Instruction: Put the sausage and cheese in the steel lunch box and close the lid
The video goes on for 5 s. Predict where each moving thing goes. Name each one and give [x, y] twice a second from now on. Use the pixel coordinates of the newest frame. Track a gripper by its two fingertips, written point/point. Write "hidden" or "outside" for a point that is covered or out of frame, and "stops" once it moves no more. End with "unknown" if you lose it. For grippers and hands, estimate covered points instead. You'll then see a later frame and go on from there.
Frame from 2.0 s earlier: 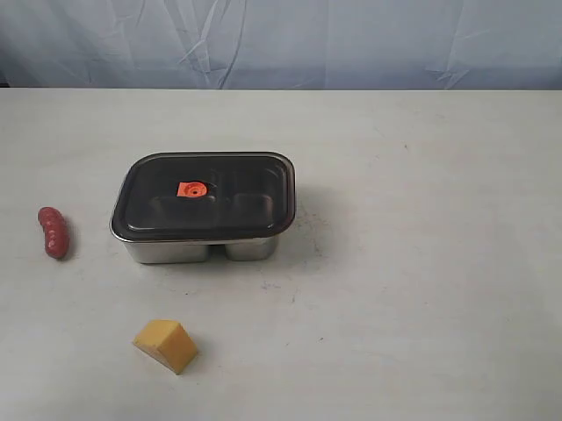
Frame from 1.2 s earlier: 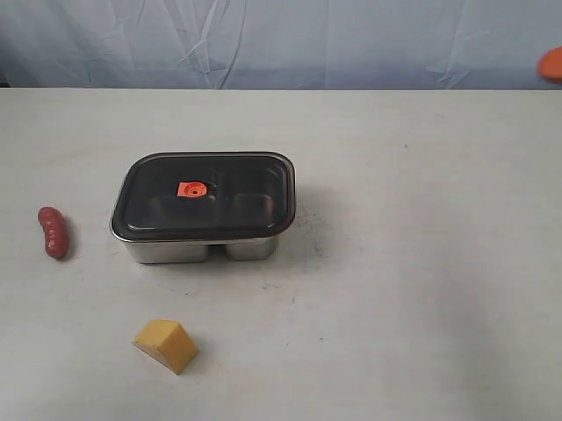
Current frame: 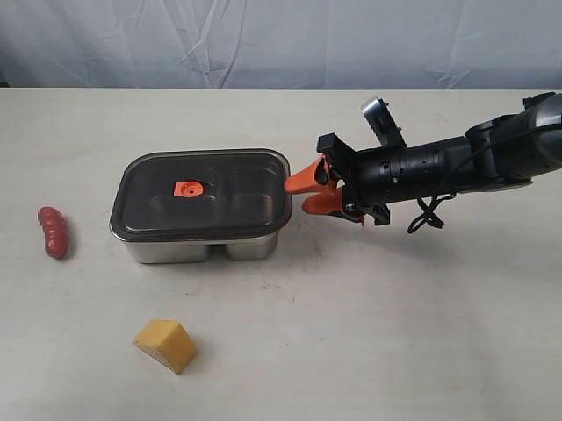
translucent dark lid with orange valve: [201, 194] [201, 194] [200, 193] [199, 185] [172, 150] [324, 86] [368, 194] [354, 255] [350, 262] stops
robot's right gripper: [284, 185]/[303, 206] [273, 200]/[295, 219] [278, 202]/[283, 206] [275, 187]/[279, 191] [271, 149]/[275, 153] [394, 52]/[400, 47] [415, 229]/[415, 225] [363, 333]/[374, 288] [346, 275]/[347, 275] [348, 266]/[348, 266] [348, 265]/[348, 265]

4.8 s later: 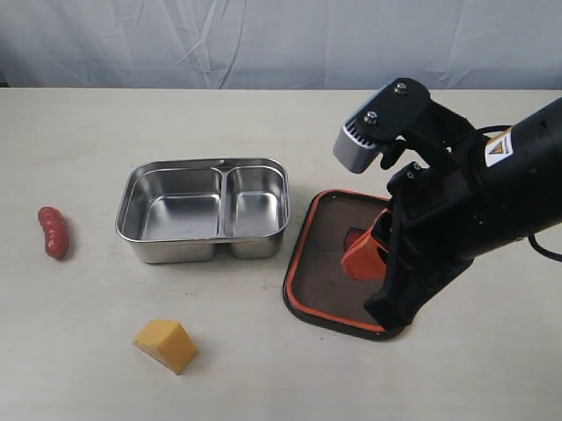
red sausage: [54, 232] [54, 232] [54, 232] [54, 232] [51, 225] [61, 184] [152, 164] [184, 225] [200, 222] stops
robot's left gripper: outside outside [22, 231]/[65, 220] [43, 240]/[94, 225] [56, 249]/[83, 241] [51, 191]/[80, 186] [146, 170]/[171, 172] [138, 180]/[180, 184] [114, 352]/[161, 349] [136, 327]/[134, 370] [186, 306]/[146, 359]
robot's right gripper: [348, 265]/[348, 265] [348, 265]/[348, 265] [366, 307]/[366, 306] [364, 303]/[365, 302] [364, 302]/[364, 301] [364, 302]/[364, 301] [364, 303]/[364, 302] [366, 309]/[366, 309] [367, 314]/[367, 313] stops

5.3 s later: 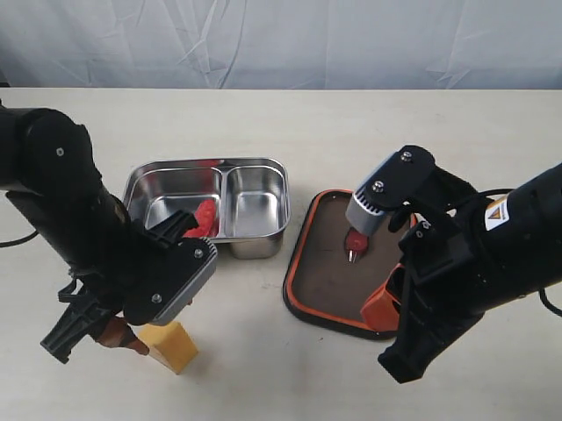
translucent dark lid with orange valve: [350, 262] [350, 262] [350, 262] [350, 262] [350, 262] [350, 262] [351, 262] [354, 263] [364, 274] [367, 212] [356, 170]
yellow cheese wedge: [166, 346] [172, 345] hidden hidden hidden [259, 201] stops
robot's left gripper: [190, 305]/[148, 355] [201, 327]/[160, 373] [225, 278]/[200, 313] [255, 144]/[248, 179] [266, 156]/[265, 189] [255, 120]/[255, 120] [194, 159]/[194, 160] [191, 160]/[192, 161] [196, 179]/[197, 179] [193, 159]/[231, 151] [231, 127]/[262, 106]
robot's right gripper: [368, 316]/[368, 316] [368, 316]/[368, 316] [368, 316]/[368, 316] [368, 316]/[368, 316] [375, 309]/[375, 309] [438, 234]/[487, 231] [392, 273]/[435, 275] [397, 289]/[428, 290] [412, 291]/[423, 292] [426, 233]/[439, 233] [416, 196]/[428, 198]

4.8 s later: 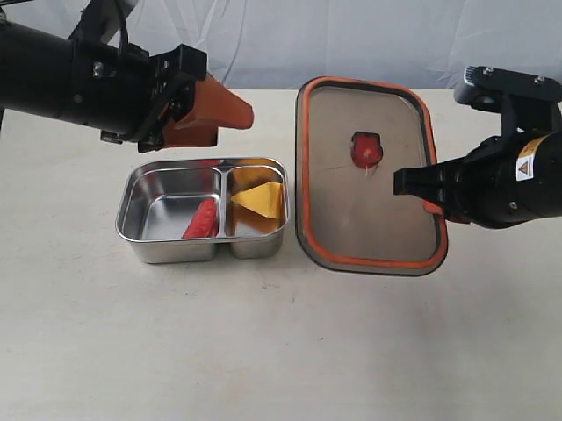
translucent dark lid with orange valve: [369, 175] [337, 161] [314, 155] [291, 149] [251, 146] [207, 144] [177, 145] [192, 166] [196, 184] [195, 191] [198, 199]
yellow cheese wedge: [259, 201] [259, 201] [259, 201] [259, 201] [259, 201] [259, 201] [259, 201] [256, 208] [255, 214] stops
robot's left gripper: [221, 135]/[254, 115] [234, 124]/[265, 104] [252, 129]/[284, 114] [263, 123]/[272, 120] [233, 96]/[243, 98] [162, 85]/[167, 98] [188, 125]/[189, 138] [212, 157]/[212, 170] [220, 197]/[222, 213] [222, 208]/[226, 228] [220, 215]/[227, 247]
robot's right gripper: [430, 203]/[443, 203] [398, 193]/[410, 195] [369, 189]/[380, 190] [359, 186]/[371, 187] [363, 148]/[405, 146] [387, 104]/[432, 99] [412, 72]/[460, 69] [410, 89]/[457, 82] [408, 99]/[455, 92] [405, 114]/[451, 108] [404, 117]/[450, 110]

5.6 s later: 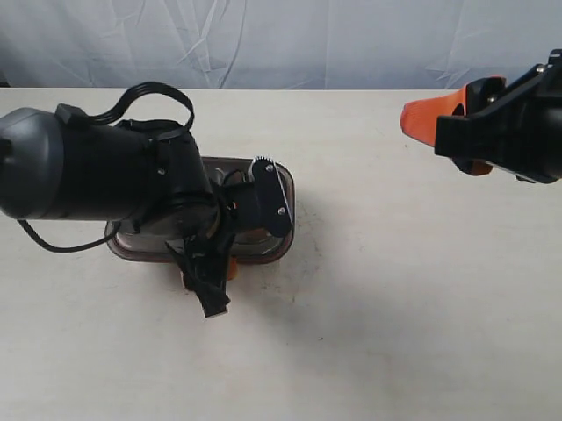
robot's left gripper: [209, 230]/[219, 273] [206, 233]/[218, 284] [194, 232]/[205, 283] [188, 218]/[200, 269] [183, 204]/[195, 255] [162, 194]/[181, 243] [140, 223]/[141, 224] [166, 243]/[167, 243] [170, 264]/[171, 264] [164, 254]/[164, 254] [167, 254]/[167, 254]
robot's right gripper: [404, 117]/[449, 111] [404, 117]/[449, 111] [404, 117]/[449, 111] [404, 119]/[449, 112] [402, 127]/[447, 121] [401, 133]/[446, 126] [423, 132]/[425, 132] [388, 160]/[388, 160] [339, 165]/[339, 165] [320, 205]/[320, 205] [311, 213]/[311, 213]

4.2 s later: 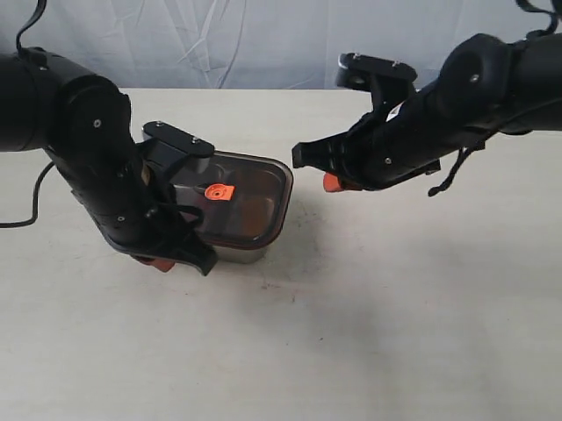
robot's left gripper: [170, 265]/[170, 265] [166, 255]/[166, 255] [167, 254]/[167, 254] [167, 254]/[167, 254] [167, 254]/[167, 254] [166, 253]/[166, 253] [154, 248]/[155, 248] [151, 252]/[152, 253] [155, 247]/[155, 247] [141, 165]/[142, 165] [134, 154]/[135, 154]
robot's right gripper: [328, 183]/[328, 183] [314, 201]/[314, 201] [307, 218]/[307, 218] [288, 231]/[288, 231] [286, 227]/[286, 227] [281, 217]/[281, 217] [313, 217]/[313, 217] [315, 217]/[315, 217] [315, 217]/[315, 217] [305, 163]/[305, 163] [285, 139]/[285, 139]

